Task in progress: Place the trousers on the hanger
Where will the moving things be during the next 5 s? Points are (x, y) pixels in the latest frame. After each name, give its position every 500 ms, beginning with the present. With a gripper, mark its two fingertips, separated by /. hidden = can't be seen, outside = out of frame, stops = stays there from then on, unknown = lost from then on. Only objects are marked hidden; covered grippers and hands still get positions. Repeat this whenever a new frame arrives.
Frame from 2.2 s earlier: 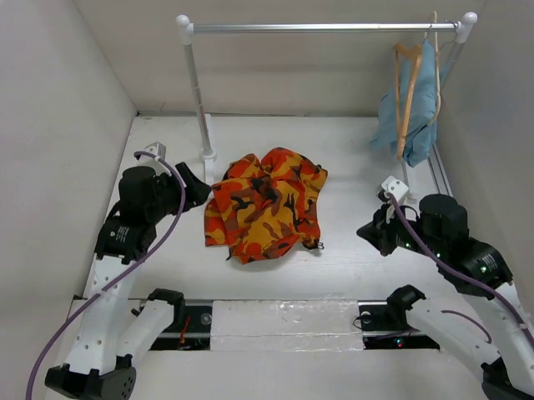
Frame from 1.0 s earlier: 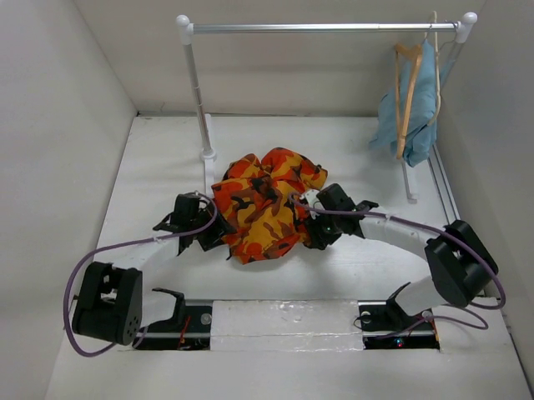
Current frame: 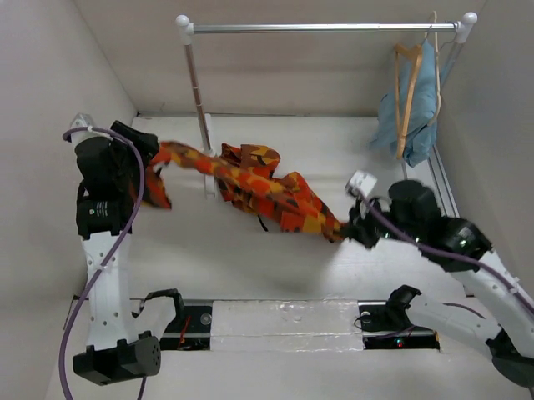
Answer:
orange camouflage trousers: (247, 187) (250, 231) (252, 236) (252, 235) (256, 220) (261, 217) (261, 232) (262, 224) stops
robot's left gripper: (141, 153)/(156, 136) (167, 165)/(183, 154) (237, 169)/(260, 165) (234, 159)/(257, 156) (246, 148)/(247, 148) (170, 141)/(173, 140) (188, 171)/(190, 170) (196, 145)/(209, 138) (160, 195)/(177, 178) (183, 230)/(196, 212) (185, 201)/(186, 200)
robot's right gripper: (338, 228)/(338, 228) (337, 302)/(340, 295) (351, 231)/(357, 230) (356, 245)/(373, 248) (366, 235)/(366, 235) (385, 213)/(385, 213) (404, 210)/(404, 210) (398, 204)/(415, 211) (311, 263)/(323, 252) (287, 284)/(295, 270) (306, 287)/(306, 287)

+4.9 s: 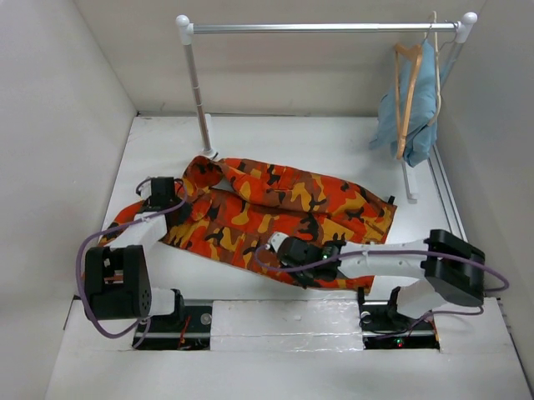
orange camouflage trousers: (257, 225) (263, 220) (254, 222) (249, 220) (249, 220) (270, 216) (290, 212) stops
robot's left gripper: (188, 212)/(189, 210) (144, 131)/(146, 130) (126, 163)/(153, 146) (256, 194)/(264, 193) (293, 256)/(312, 263) (281, 242)/(304, 247) (158, 204)/(175, 181) (175, 211)/(177, 209) (146, 116)/(154, 111) (171, 133)/(178, 128) (182, 147)/(190, 143)
robot's right gripper: (297, 278)/(297, 278) (322, 296)/(322, 296) (317, 266)/(332, 255) (367, 221)/(388, 227) (378, 219)/(379, 220) (424, 179)/(426, 181) (399, 201)/(399, 201) (325, 255)/(325, 255) (195, 261)/(196, 252) (164, 268)/(166, 251) (167, 269)/(167, 269)

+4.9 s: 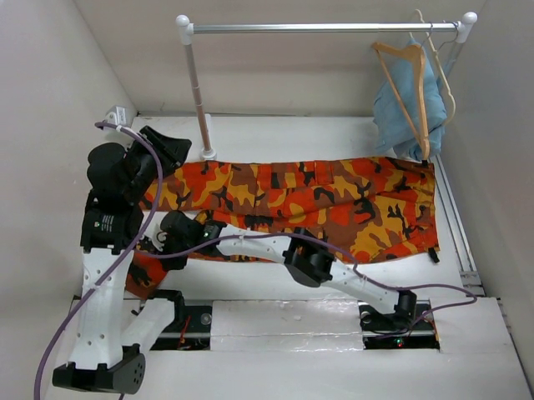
robot's left gripper: (181, 144)/(189, 140) (172, 149)/(180, 145) (174, 199)/(180, 195) (181, 225)/(192, 221) (186, 225)/(188, 225) (173, 175)/(196, 172) (173, 209)/(177, 208) (168, 250)/(182, 247) (157, 253)/(168, 246) (167, 256)/(169, 255) (156, 236)/(161, 231)
robot's right gripper: (165, 270)/(166, 269) (158, 225)/(158, 225) (228, 204)/(233, 201) (306, 235)/(309, 231) (314, 237)/(318, 233) (316, 240)/(320, 237) (318, 238)/(319, 237) (321, 242)/(323, 239) (321, 245)/(322, 242) stops

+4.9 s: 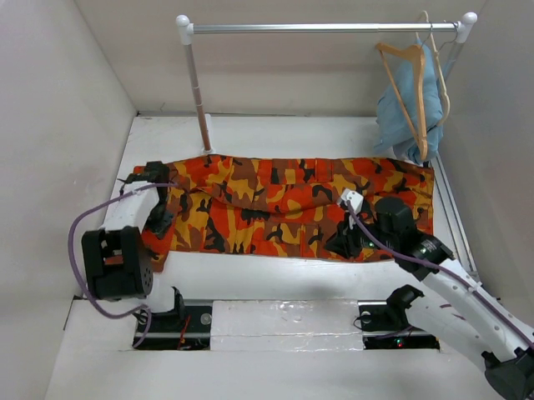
orange camouflage trousers: (285, 208) (285, 208) (285, 208) (286, 207) (292, 206) (300, 203) (292, 203) (287, 203) stops
robot's left gripper: (159, 239)/(161, 237) (172, 237)/(180, 233) (171, 230)/(179, 225) (166, 226)/(173, 223) (161, 218)/(162, 217) (157, 171)/(173, 167) (161, 198)/(164, 196) (159, 242)/(168, 232) (157, 244)/(162, 235) (153, 238)/(156, 230) (149, 228)/(150, 226)
robot's right gripper: (323, 246)/(325, 243) (322, 247)/(324, 244) (323, 249)/(325, 246) (324, 253)/(325, 250) (323, 253)/(325, 250) (324, 256)/(327, 252) stops

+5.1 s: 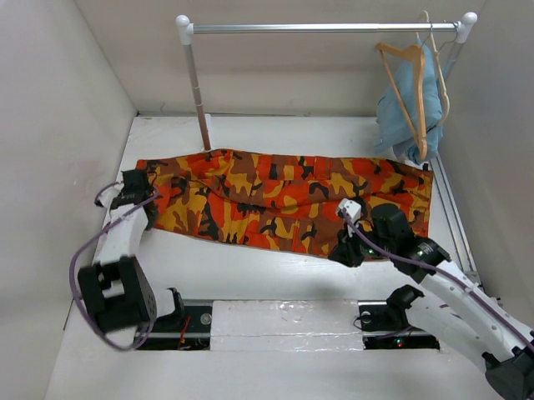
orange camouflage trousers: (287, 203) (289, 203) (289, 202) (287, 202) (287, 202) (290, 202) (296, 203) (299, 204) (302, 207) (319, 214) (320, 219)
robot's left gripper: (147, 223)/(148, 221) (126, 157)/(136, 138) (121, 208)/(131, 189) (115, 238)/(121, 218) (120, 216)/(121, 215) (117, 195)/(117, 192) (157, 191)/(158, 189) (156, 178)/(158, 176) (158, 176)/(159, 175) (140, 181)/(142, 179) (135, 186)/(137, 184)
robot's right gripper: (327, 256)/(328, 255) (321, 242)/(323, 240) (324, 240)/(324, 240) (327, 248)/(332, 241) (330, 241)/(335, 238) (343, 232)/(348, 230) (379, 243)/(388, 247) (410, 251)/(421, 262) (416, 257)/(416, 257) (473, 250)/(473, 250) (474, 257)/(474, 257)

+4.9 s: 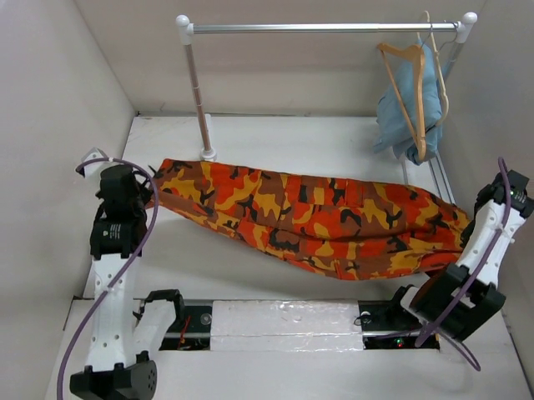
orange camouflage trousers: (321, 221) (312, 210) (305, 196) (301, 195) (300, 195) (300, 196) (294, 200) (287, 218) (282, 223) stops
robot's left gripper: (135, 187)/(137, 185) (144, 173)/(146, 172) (159, 147)/(162, 145) (135, 163)/(155, 146) (150, 211)/(163, 193) (151, 203)/(152, 201) (144, 216)/(145, 214) (120, 233)/(125, 226) (164, 187)/(175, 176) (211, 214)/(212, 213) (213, 194)/(214, 193)
robot's right gripper: (477, 258)/(477, 258) (462, 218)/(462, 218) (450, 183)/(455, 184) (440, 171)/(441, 172) (400, 199)/(413, 206) (420, 217)/(432, 232) (425, 225)/(425, 225) (423, 240)/(427, 247) (431, 233)/(444, 256) (438, 232)/(448, 254) (441, 228)/(455, 251)

